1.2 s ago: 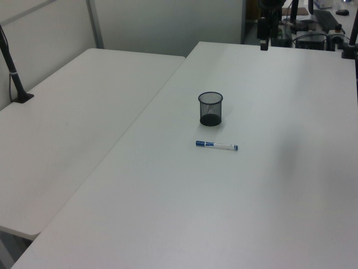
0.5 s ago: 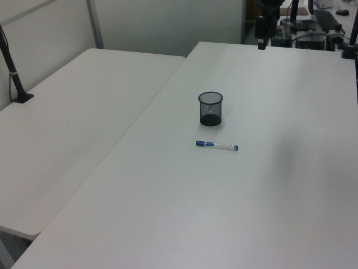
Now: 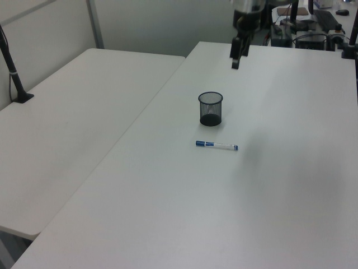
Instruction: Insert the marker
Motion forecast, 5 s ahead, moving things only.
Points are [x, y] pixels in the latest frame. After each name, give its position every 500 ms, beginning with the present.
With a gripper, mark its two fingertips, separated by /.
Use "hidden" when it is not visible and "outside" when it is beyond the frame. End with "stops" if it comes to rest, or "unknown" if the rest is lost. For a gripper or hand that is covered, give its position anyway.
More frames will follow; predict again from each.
blue and white marker: [216, 146] [216, 146] [216, 146] [217, 145] [215, 139] [209, 117] [204, 83] [203, 77] [203, 81] [203, 86] [205, 88]
gripper: [244, 57]/[235, 69] [224, 96]/[216, 110] [217, 116]/[210, 129] [209, 135]/[202, 147] [205, 140]/[203, 143] [197, 112]/[195, 115] [195, 73]/[192, 74] [194, 67]/[191, 69] [197, 75]/[195, 76] [195, 78]/[193, 80] [195, 80]/[191, 83]

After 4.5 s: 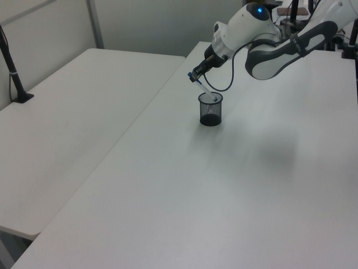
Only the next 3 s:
blue and white marker: [202, 87] [205, 88] [206, 89] [208, 104] stops
gripper: [195, 78]/[192, 80] [196, 79]/[190, 83] [198, 66]/[184, 74] [199, 72]/[185, 81] [202, 74]/[188, 84] [222, 66]/[207, 79] [245, 57]/[233, 71]

